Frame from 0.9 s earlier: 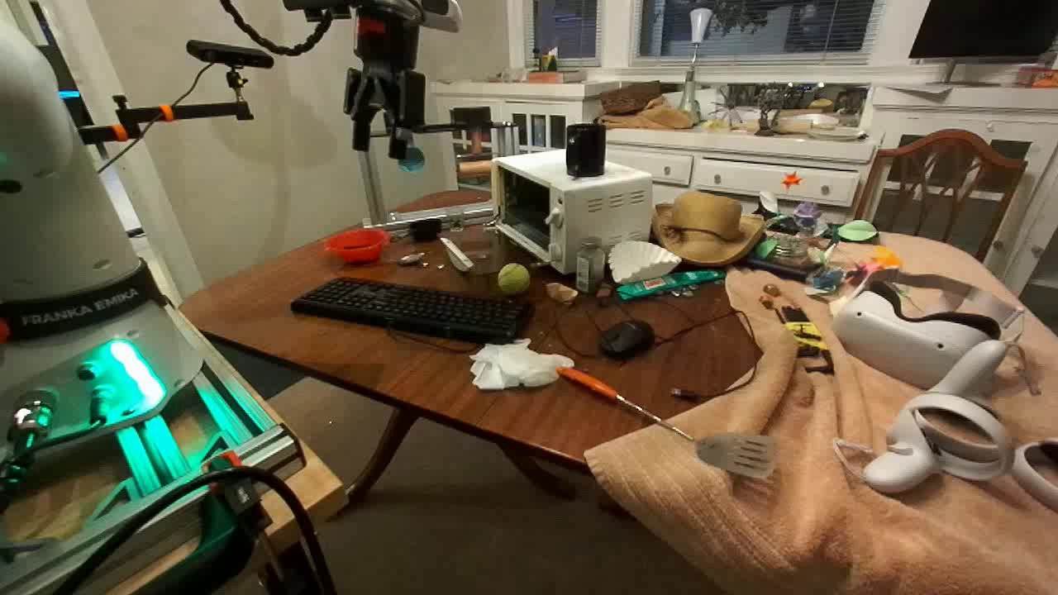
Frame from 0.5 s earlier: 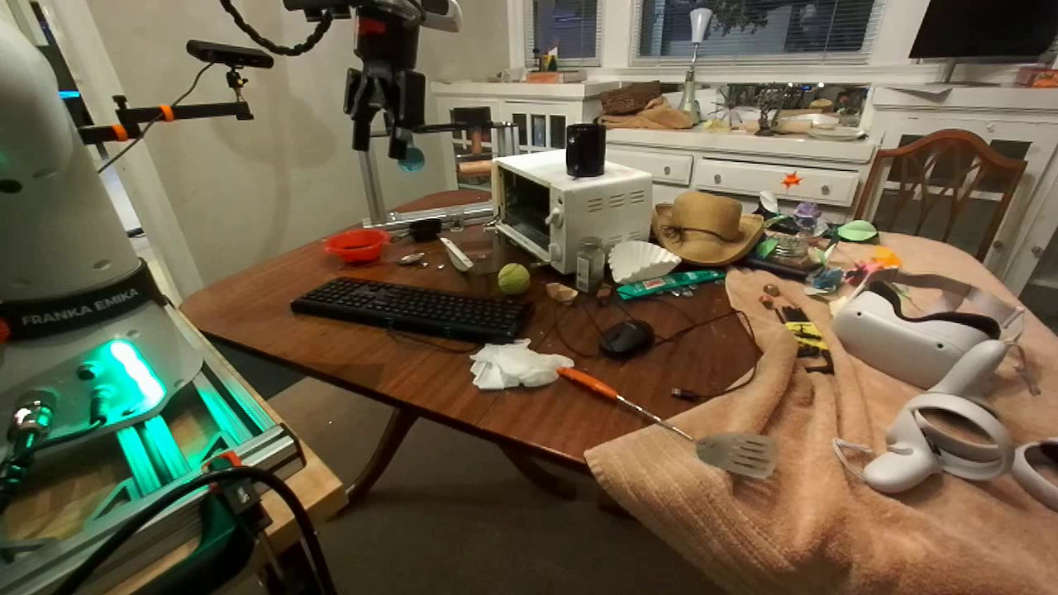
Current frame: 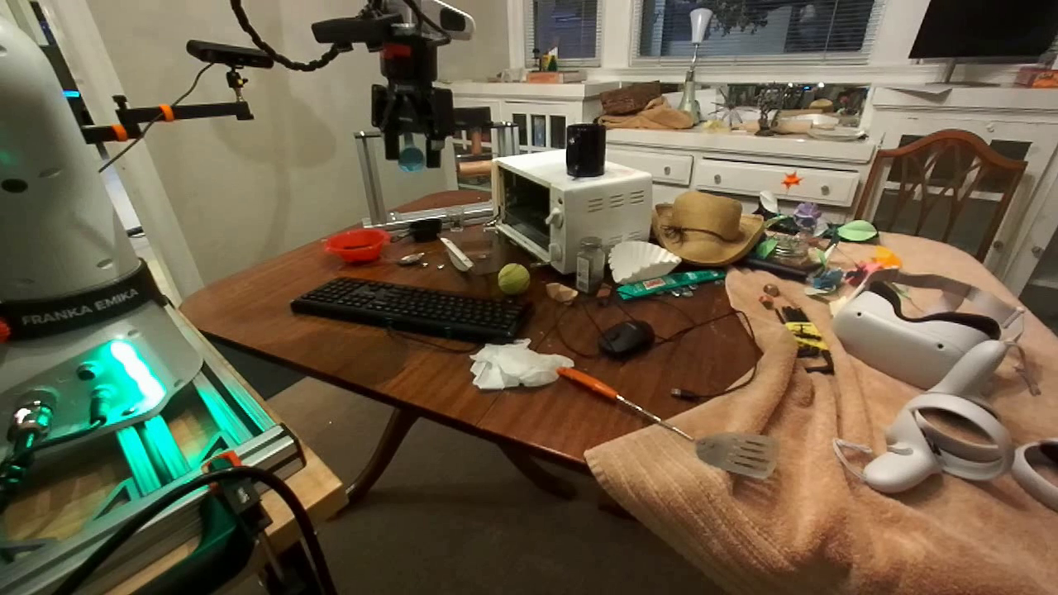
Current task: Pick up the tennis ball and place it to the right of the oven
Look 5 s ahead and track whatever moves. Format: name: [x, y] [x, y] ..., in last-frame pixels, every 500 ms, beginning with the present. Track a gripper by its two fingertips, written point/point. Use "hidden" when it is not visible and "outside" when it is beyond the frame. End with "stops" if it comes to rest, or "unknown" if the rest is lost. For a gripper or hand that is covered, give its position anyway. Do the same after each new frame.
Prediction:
gripper: [434, 168]/[396, 162] [463, 186]/[415, 178] [510, 206]/[461, 205] [515, 226]/[467, 222] [513, 229]/[465, 225] [519, 249]/[473, 249] [524, 259]/[480, 262] [530, 266]/[488, 271] [529, 273]/[487, 278] [525, 278]/[496, 283] [531, 274]/[502, 279]

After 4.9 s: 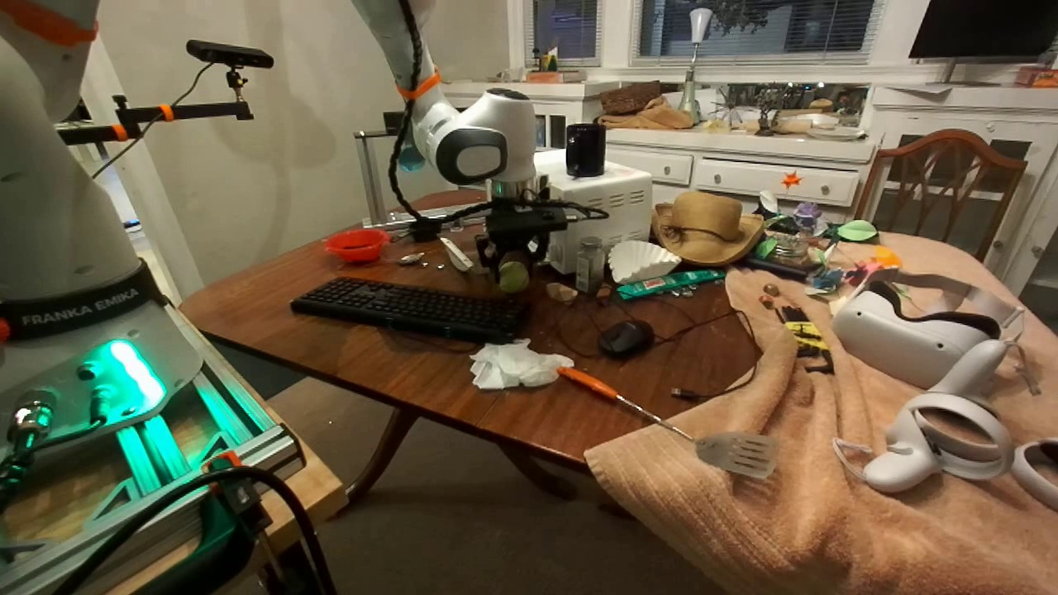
green tennis ball: [514, 278] [536, 264] [563, 246] [609, 221] [654, 226] [680, 246] [693, 265] [699, 280] [701, 287] stops
gripper: [527, 277]/[499, 281] [552, 268]/[521, 270] [581, 249]/[548, 245] [626, 226]/[595, 221] [670, 230]/[642, 222] [700, 254]/[676, 242] [706, 278]/[687, 263] [714, 293]/[697, 277] [714, 299]/[698, 283] [715, 300]/[698, 283] [725, 269]/[698, 249]

